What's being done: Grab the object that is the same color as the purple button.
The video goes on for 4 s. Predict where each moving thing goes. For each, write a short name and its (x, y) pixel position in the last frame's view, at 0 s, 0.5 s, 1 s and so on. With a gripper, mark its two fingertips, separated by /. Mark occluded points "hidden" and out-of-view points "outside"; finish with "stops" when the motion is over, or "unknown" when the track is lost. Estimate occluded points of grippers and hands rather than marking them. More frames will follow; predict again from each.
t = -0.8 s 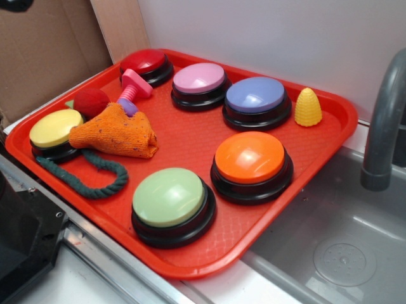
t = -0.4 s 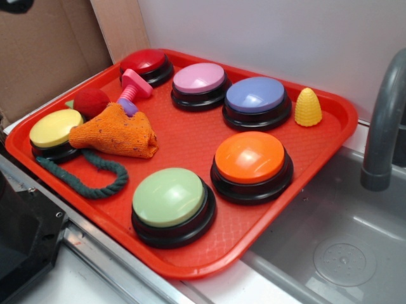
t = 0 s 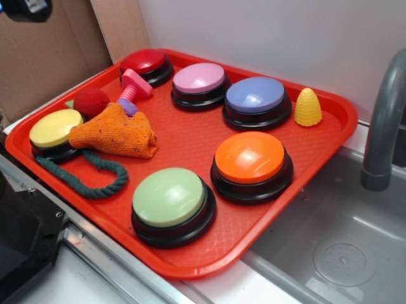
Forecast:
small purple toy: (128, 108) (128, 108) (128, 108) (128, 108) (128, 108) (128, 108) (120, 94) (110, 76) (100, 58)
robot's right gripper: (3, 18)/(42, 21) (34, 60)/(85, 58) (67, 77)/(114, 73) (94, 93)/(139, 93) (102, 99)/(146, 98) (106, 106)/(148, 106) (107, 114)/(144, 111) (107, 108)/(132, 105) (97, 74)/(123, 74)

